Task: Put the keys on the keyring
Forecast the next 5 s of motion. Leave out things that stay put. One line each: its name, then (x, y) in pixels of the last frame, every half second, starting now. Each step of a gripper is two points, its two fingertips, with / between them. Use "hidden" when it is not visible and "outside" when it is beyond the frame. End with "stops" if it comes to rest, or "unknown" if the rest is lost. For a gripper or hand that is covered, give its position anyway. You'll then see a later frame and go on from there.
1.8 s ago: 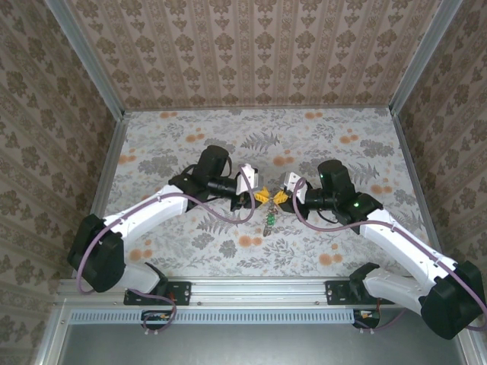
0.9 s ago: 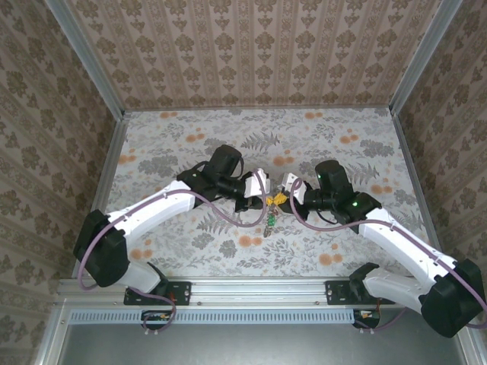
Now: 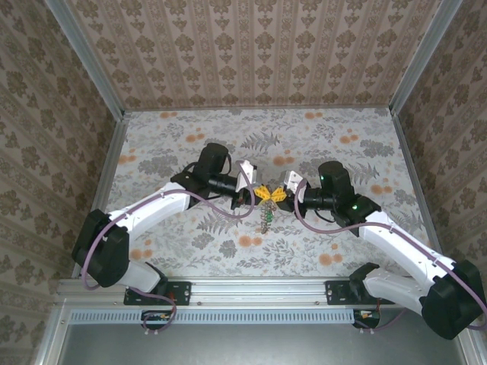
robot's left gripper: (270, 198)/(270, 198) (271, 196)/(271, 196) (269, 197)/(269, 202) (272, 197)/(272, 202) (274, 200)/(274, 200) (273, 197)/(273, 197) (275, 192)/(275, 192) stops
robot's right gripper: (271, 199)/(272, 197) (272, 197)/(272, 196) (275, 200)/(275, 200) (275, 201)/(276, 200) (276, 201)/(276, 201) (274, 200)/(275, 197) (273, 196)/(275, 192) (278, 197)/(281, 190) (277, 193)/(278, 191) (276, 193)/(276, 192) (274, 193)/(274, 193)

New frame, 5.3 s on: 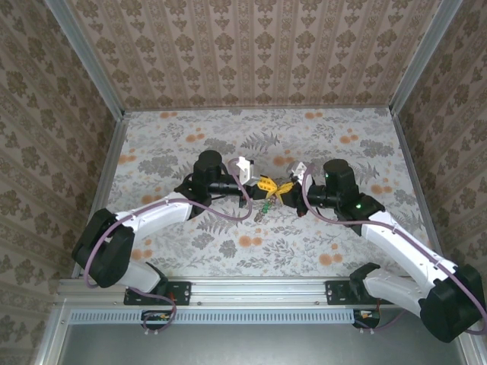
metal disc with keyrings: (267, 201) (269, 205) (271, 207) (270, 209) (271, 211) (270, 211) (268, 212) (262, 210) (249, 210) (242, 215) (249, 224)
key with red tag: (275, 198) (275, 198) (276, 198) (276, 200) (276, 201) (276, 203) (275, 201) (274, 201) (257, 202) (250, 206) (264, 211)
robot's left gripper: (276, 189)/(276, 189) (271, 192)/(271, 192) (270, 194)/(270, 194) (270, 195)/(270, 195) (271, 197)/(271, 197) (271, 199)/(271, 199) (272, 198)/(272, 198) (269, 197)/(269, 197) (245, 191)/(245, 191) (248, 204)/(248, 204) (267, 212)/(267, 212)
robot's right gripper: (276, 193)/(277, 192) (279, 193)/(279, 192) (279, 193)/(279, 193) (279, 196)/(279, 195) (280, 198)/(282, 194) (280, 201)/(282, 195) (283, 207)/(285, 199) (286, 199)/(290, 192) (291, 195)/(298, 187) (292, 196)/(299, 187) (294, 197)/(302, 188)

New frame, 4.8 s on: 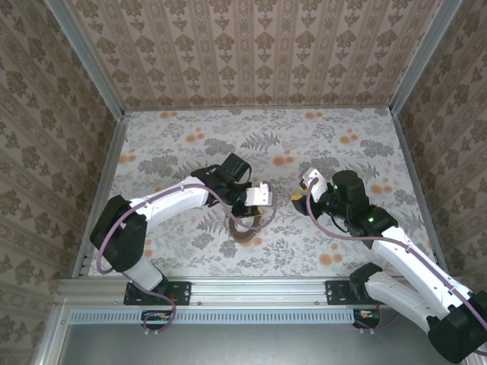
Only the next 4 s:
metal disc with keyrings: (245, 224) (254, 225) (261, 226) stops
key with red tag: (259, 211) (270, 211) (278, 211) stops
robot's left gripper: (261, 211)/(261, 211) (274, 215)/(274, 215) (283, 214)/(283, 218) (245, 180)/(249, 190) (168, 164)/(194, 174) (151, 174)/(179, 177) (155, 175)/(182, 179) (156, 175)/(182, 180) (150, 171)/(176, 172)
robot's right gripper: (292, 197)/(300, 188) (301, 194)/(311, 186) (307, 191)/(319, 184) (317, 182)/(340, 175) (324, 182)/(346, 180) (318, 176)/(344, 172) (327, 167)/(353, 168) stops

